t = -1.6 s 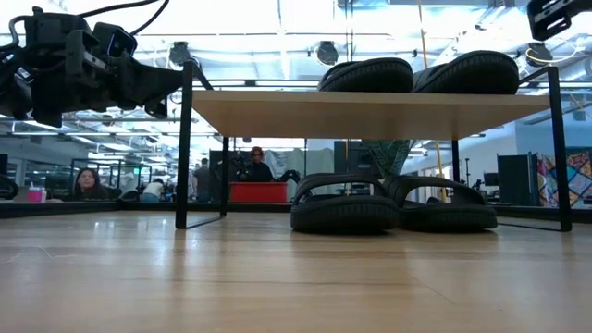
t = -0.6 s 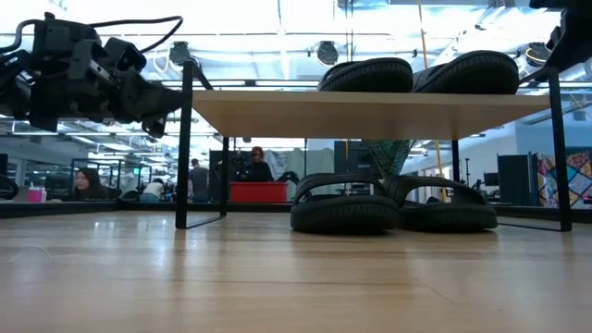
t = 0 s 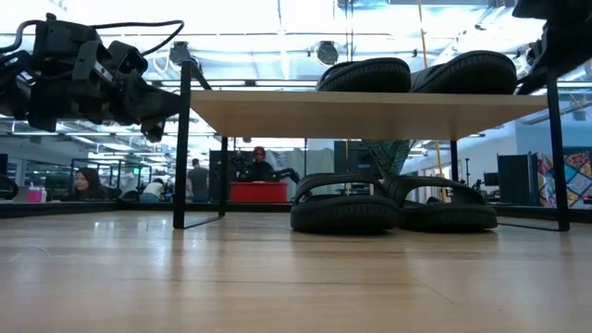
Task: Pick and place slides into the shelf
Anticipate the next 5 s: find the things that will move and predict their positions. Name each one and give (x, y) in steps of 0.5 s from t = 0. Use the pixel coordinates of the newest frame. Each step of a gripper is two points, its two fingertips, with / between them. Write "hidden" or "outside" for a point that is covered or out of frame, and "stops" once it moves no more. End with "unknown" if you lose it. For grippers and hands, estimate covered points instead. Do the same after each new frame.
wooden shelf with black metal frame: (364, 125) (350, 125) (336, 125) stops
black slide sandal: (364, 76) (349, 76) (334, 76) stops
black slide sandal: (463, 74) (448, 74) (432, 73) stops
robot's left gripper: (191, 102)/(191, 102) (191, 108)/(191, 107) (189, 109)/(189, 109) (192, 120)/(191, 119) (192, 126)/(192, 126) (191, 128)/(191, 127) (190, 124)/(190, 124) (190, 121)/(189, 121) (182, 118)/(181, 117) (172, 125)/(171, 125) (153, 103)/(153, 103)
robot's right gripper: (524, 96)/(524, 96) (495, 99)/(495, 99) (473, 114)/(473, 114) (477, 111)/(477, 111) (492, 100)/(492, 100) (497, 99)/(497, 99) (497, 99)/(497, 99) (501, 117)/(501, 117) (500, 111)/(500, 111) (514, 94)/(514, 94) (511, 40)/(511, 40)

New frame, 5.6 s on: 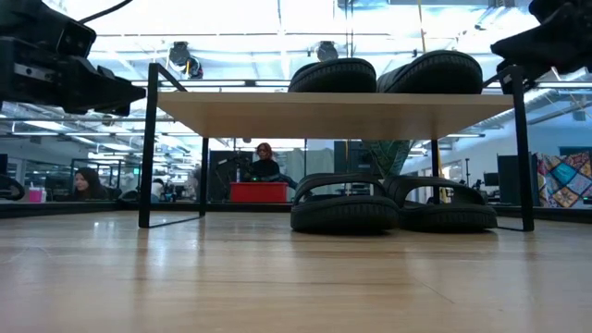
wooden shelf with black metal frame: (334, 125) (334, 125) (334, 125) (334, 125) (334, 125) (334, 125) (334, 125) (328, 125) (321, 124) (316, 124) (314, 124)
black slide sandal: (332, 76) (332, 76) (332, 76) (332, 76) (332, 76) (332, 76) (332, 76) (326, 75) (318, 74) (313, 74) (313, 75)
black slide sandal: (430, 73) (430, 73) (430, 73) (430, 73) (430, 73) (430, 73) (430, 73) (425, 72) (418, 71) (413, 71) (411, 72)
robot's left gripper: (143, 94)/(143, 94) (145, 95)/(145, 95) (143, 97)/(143, 97) (143, 97)/(143, 97) (144, 99)/(143, 99) (144, 99)/(143, 99) (144, 99)/(143, 99) (146, 100)/(145, 100) (145, 101)/(145, 101) (145, 105)/(144, 104) (145, 108)/(144, 108)
robot's right gripper: (500, 47)/(500, 47) (493, 61)/(493, 61) (502, 54)/(502, 54) (510, 9)/(510, 9) (513, 48)/(513, 48) (505, 99)/(505, 99) (495, 118)/(495, 118) (487, 123)/(487, 123) (477, 125)/(477, 125) (463, 128)/(463, 128) (462, 128)/(462, 128)

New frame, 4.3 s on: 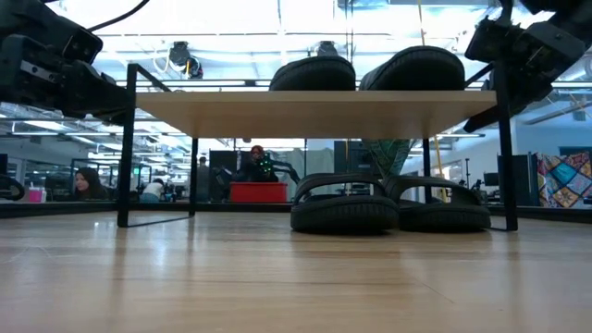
robot's left gripper: (145, 102)/(145, 101) (142, 107)/(141, 107) (151, 117)/(151, 117) (155, 119)/(154, 119) (158, 103)/(158, 103) (147, 96)/(146, 96) (146, 92)/(146, 92) (145, 92)/(145, 92) (138, 52)/(138, 52) (119, 48)/(119, 48) (124, 59)/(124, 59)
robot's right gripper: (468, 128)/(468, 128) (461, 129)/(461, 129) (465, 114)/(465, 114) (490, 51)/(490, 51) outside (482, 25)/(482, 25) (482, 42)/(482, 42) (484, 59)/(484, 59) (484, 60)/(484, 60) (490, 55)/(490, 55) (490, 56)/(490, 56)

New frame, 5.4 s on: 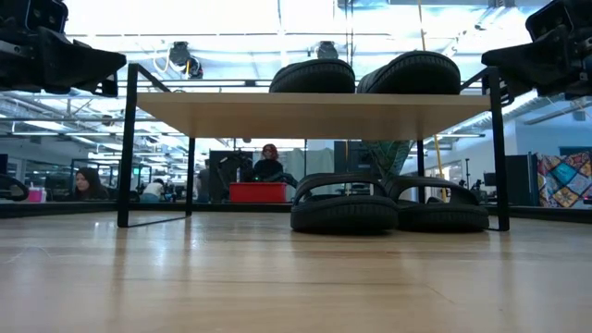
robot's left gripper: (122, 60)/(122, 60) (123, 73)/(123, 73) (124, 74)/(123, 74) (123, 77)/(122, 76) (123, 77)/(122, 77) (127, 89)/(127, 89) (141, 95)/(141, 95) stops
robot's right gripper: (489, 63)/(489, 63) (475, 81)/(475, 81) (470, 81)/(470, 81) (471, 90)/(471, 90) (471, 90)/(471, 90) (471, 98)/(471, 98) (486, 87)/(486, 87) (482, 90)/(482, 90) stops

